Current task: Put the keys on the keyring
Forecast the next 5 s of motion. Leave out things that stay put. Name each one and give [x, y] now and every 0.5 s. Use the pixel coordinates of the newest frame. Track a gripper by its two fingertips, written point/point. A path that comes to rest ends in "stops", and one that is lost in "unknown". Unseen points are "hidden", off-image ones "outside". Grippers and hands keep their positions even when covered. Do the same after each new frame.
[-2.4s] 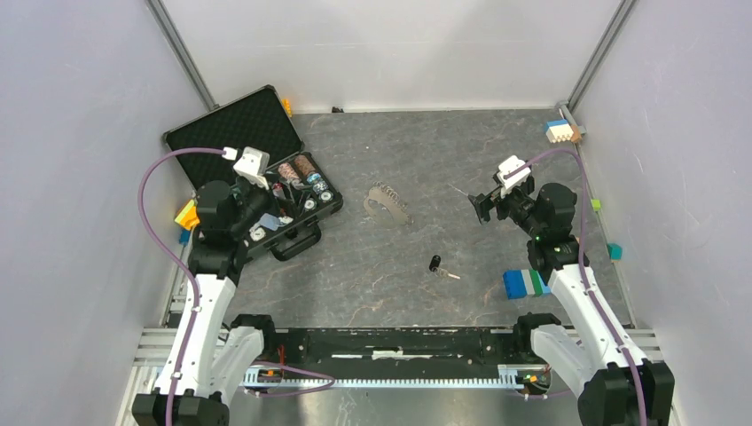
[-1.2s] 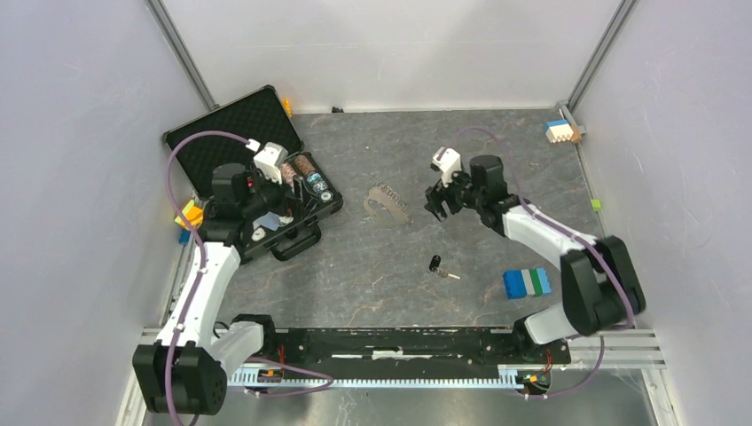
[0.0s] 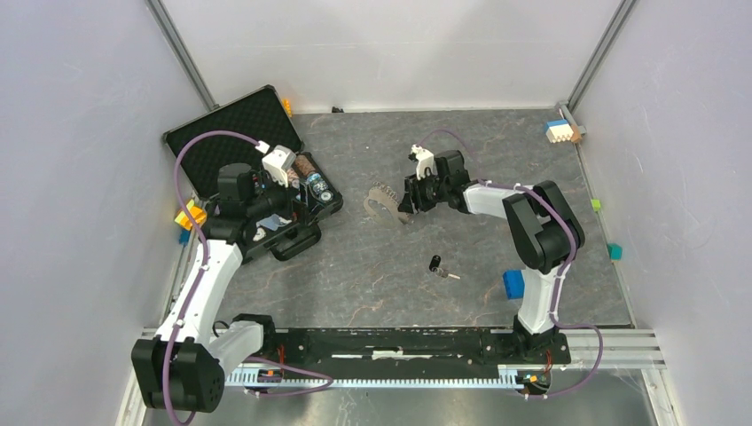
metal keyring plate with rings: [387, 204] [387, 204] [387, 204] [387, 204] [387, 204] [387, 204] [387, 204] [391, 208] [396, 216] [395, 248] [398, 254]
robot's left gripper: [301, 191]/[325, 203] [301, 191]/[325, 202] [301, 190]/[325, 202] [301, 189]/[326, 201] [302, 189]/[326, 202] [302, 190]/[326, 203] [302, 190]/[326, 203] [321, 183]/[342, 202] [359, 184]/[373, 212] [381, 210]/[382, 228] [402, 231]/[401, 238]
robot's right gripper: [399, 208]/[408, 204] [402, 205]/[407, 203] [403, 198]/[404, 198] [404, 197]/[411, 194] [405, 201]/[411, 199] [403, 206]/[407, 204] [404, 201]/[404, 201] [400, 178]/[400, 178] [406, 193]/[406, 193] [404, 223]/[404, 223] [402, 231]/[402, 231]

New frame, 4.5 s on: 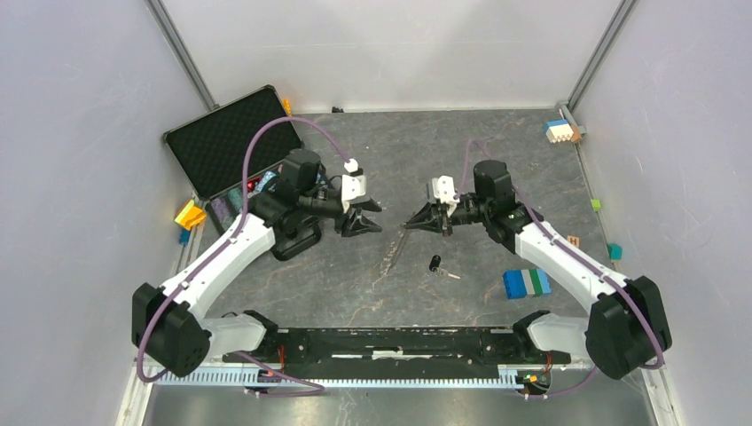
metal keyring plate with rings: [395, 251] [398, 254] [396, 254] [396, 253] [398, 255] [396, 251] [397, 246] [401, 240] stops
robot's left gripper: [382, 212]/[382, 229] [402, 231]/[401, 238] [400, 228]/[399, 240] [403, 228]/[402, 231] [401, 231]/[401, 231] [396, 234]/[396, 234] [399, 231]/[399, 231] [402, 227]/[402, 227] stops
robot's right gripper: [404, 225]/[404, 225] [402, 231]/[402, 231] [402, 231]/[402, 231] [402, 229]/[402, 229] [402, 232]/[402, 225] [407, 230]/[407, 207] [406, 229]/[405, 220] stops

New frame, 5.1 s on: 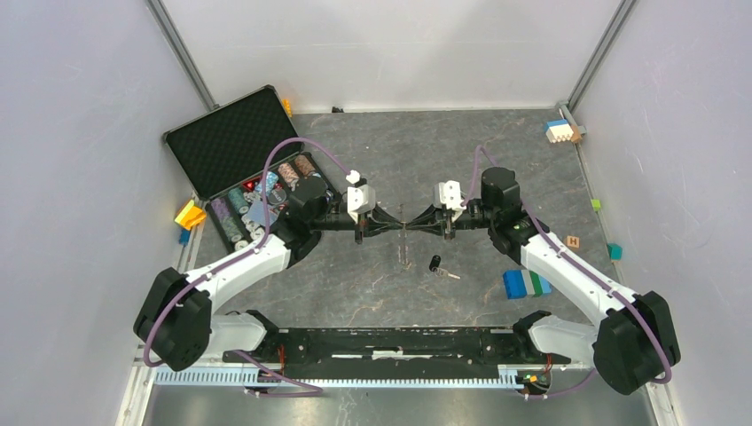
metal keyring plate with rings: [403, 235] [404, 237] [406, 239] [406, 240] [405, 243] [403, 245] [393, 248] [382, 249] stops
robot's left gripper: [404, 226]/[404, 226] [401, 224]/[401, 233] [404, 218]/[404, 227] [408, 225]/[407, 231] [409, 230]/[409, 231] [406, 233]/[406, 233] [396, 238]/[396, 238] [380, 242]/[380, 242] stops
robot's right gripper: [405, 225]/[405, 225] [410, 222]/[410, 222] [413, 228]/[413, 228] [412, 229]/[412, 229] [412, 230]/[412, 230] [411, 236]/[411, 222] [424, 250]/[425, 231] [437, 276]/[436, 262] [438, 278]/[439, 267] [439, 274]/[439, 264] [438, 266]/[438, 257]

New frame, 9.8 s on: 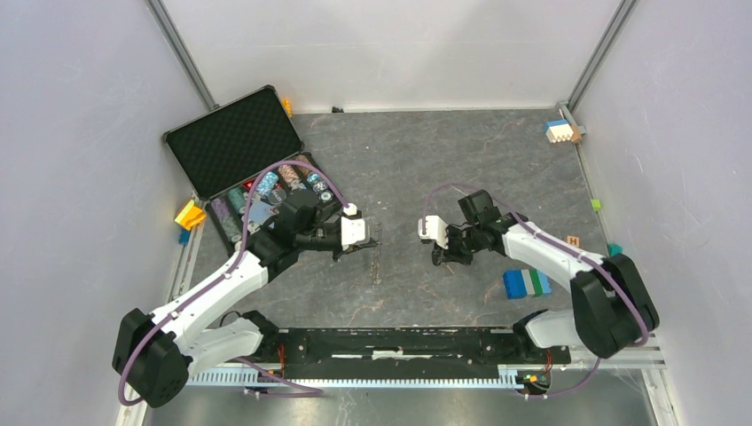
metal keyring plate with rings: [377, 251] [385, 240] [390, 238] [394, 239] [393, 239] [393, 239] [394, 240] stops
key with black fob: [442, 260] [424, 245] [408, 240] [400, 236] [398, 235] [397, 236] stops
robot's left gripper: [378, 244]/[378, 244] [387, 226]/[387, 226] [389, 222]/[389, 222] [393, 223]/[393, 223] [393, 227]/[393, 227] [394, 226]/[394, 226] [393, 229]/[393, 229] stops
robot's right gripper: [442, 259]/[442, 259] [424, 239]/[424, 239] [408, 227]/[408, 227] [401, 228]/[401, 228] stops

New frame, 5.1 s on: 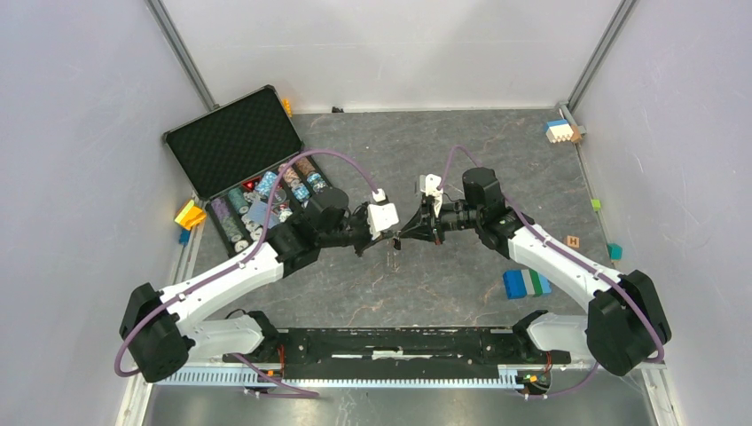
metal keyring plate with rings: [391, 246] [392, 249] [392, 249] [392, 250] [393, 253] [395, 257] [390, 264] [384, 271] [389, 273] stops
key with black fob: [397, 242] [397, 247] [398, 248] [397, 249] [396, 246] [402, 242] [400, 255] [399, 268] stops
robot's left gripper: [394, 234]/[394, 234] [394, 238]/[394, 238] [395, 239]/[395, 239] [395, 239]/[395, 239] [396, 244]/[396, 244] [393, 251]/[393, 251] [383, 278]/[383, 278] [383, 275]/[383, 275] [390, 261]/[390, 261] stops
robot's right gripper: [400, 232]/[400, 232] [400, 235]/[400, 235] [400, 237]/[400, 237] [400, 237]/[400, 237] [403, 228]/[403, 228] [408, 233]/[408, 233] [411, 254]/[411, 254] [399, 267]/[399, 267] [398, 261]/[398, 261] stops

